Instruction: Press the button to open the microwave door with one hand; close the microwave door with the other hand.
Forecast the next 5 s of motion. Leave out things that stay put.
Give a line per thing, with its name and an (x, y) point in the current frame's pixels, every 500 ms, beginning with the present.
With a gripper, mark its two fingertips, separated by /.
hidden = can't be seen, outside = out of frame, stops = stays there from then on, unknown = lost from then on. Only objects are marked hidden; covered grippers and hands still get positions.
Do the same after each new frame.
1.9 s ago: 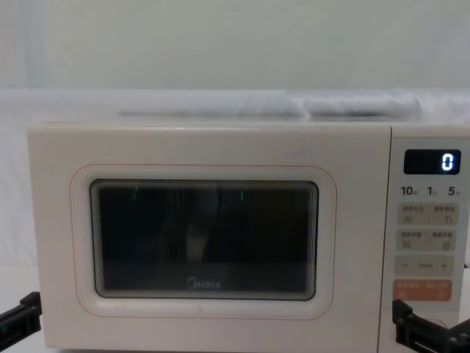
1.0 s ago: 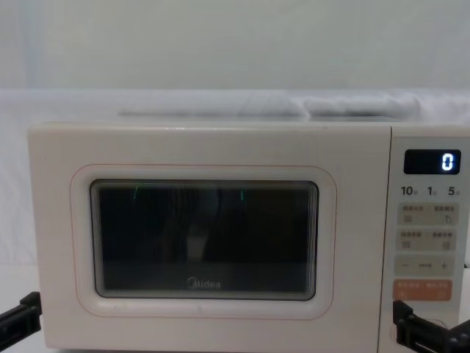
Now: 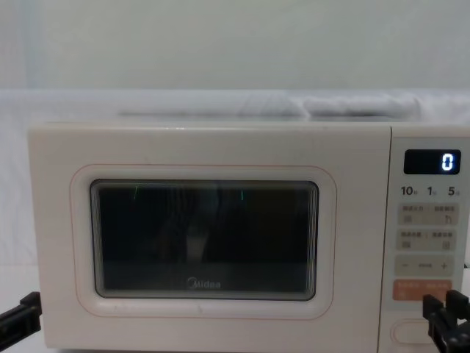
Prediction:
right gripper: (429, 302)/(451, 298) (437, 302)/(447, 300) (439, 302)/(446, 301) (439, 302)/(446, 301) (412, 300)/(418, 298) (391, 325)/(398, 323) (405, 339)/(412, 337) (424, 345)/(429, 343) (426, 337)/(432, 335) (428, 331)/(433, 329) (422, 335)/(427, 333)

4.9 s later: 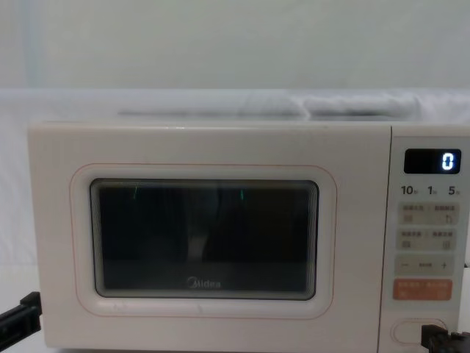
cream microwave door with dark window: (209, 238) (209, 238) (209, 238) (209, 238) (209, 238) (209, 238) (209, 238) (208, 244) (207, 249) (206, 254) (138, 256)
right gripper: (425, 334)/(431, 332) (407, 338)/(413, 336) (409, 332)/(415, 331) (416, 331)/(422, 329) (422, 334)/(427, 332) (422, 335)/(427, 334) (419, 335)/(424, 333) (412, 332)/(418, 331) (406, 330)/(412, 328) (399, 327)/(405, 326) (407, 330)/(413, 329)

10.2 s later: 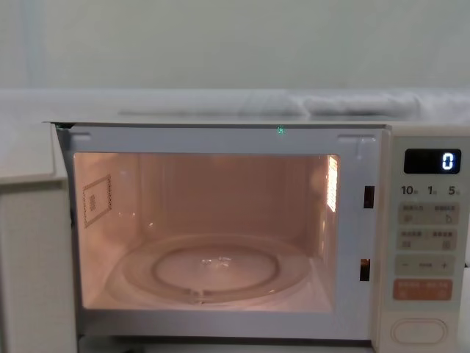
cream microwave door with dark window: (31, 257) (31, 257) (31, 257) (31, 257) (31, 257) (31, 257) (31, 257) (31, 257) (84, 260) (175, 262) (199, 258)
left gripper: outside outside outside outside outside outside outside outside outside (130, 180)/(125, 176) (236, 175)/(231, 171)

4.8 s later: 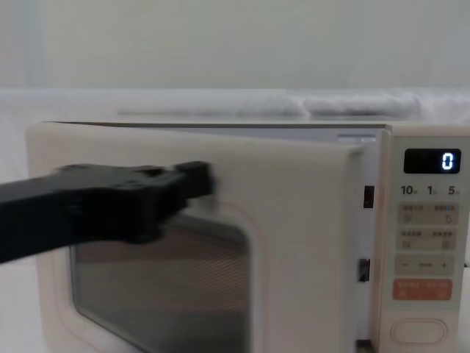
cream microwave door with dark window: (195, 260) (205, 256) (214, 252) (215, 246) (214, 244) (214, 243) (213, 241) (212, 240) stops
left gripper: (208, 179)/(203, 175) (279, 169)/(274, 166) (337, 163)/(333, 160) (346, 154)/(341, 152) (375, 163)/(369, 160) (379, 166)/(372, 164) (381, 168)/(374, 166) (376, 168)/(370, 166) (372, 167)/(365, 165) (368, 166)/(362, 163) (370, 158)/(364, 156)

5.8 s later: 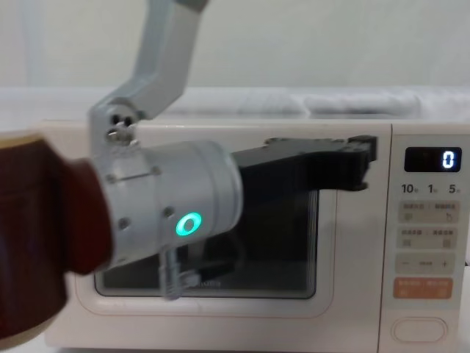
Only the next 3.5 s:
left gripper: (374, 147)/(368, 145) (229, 186)/(222, 184) (84, 225)/(76, 223) outside outside outside outside outside

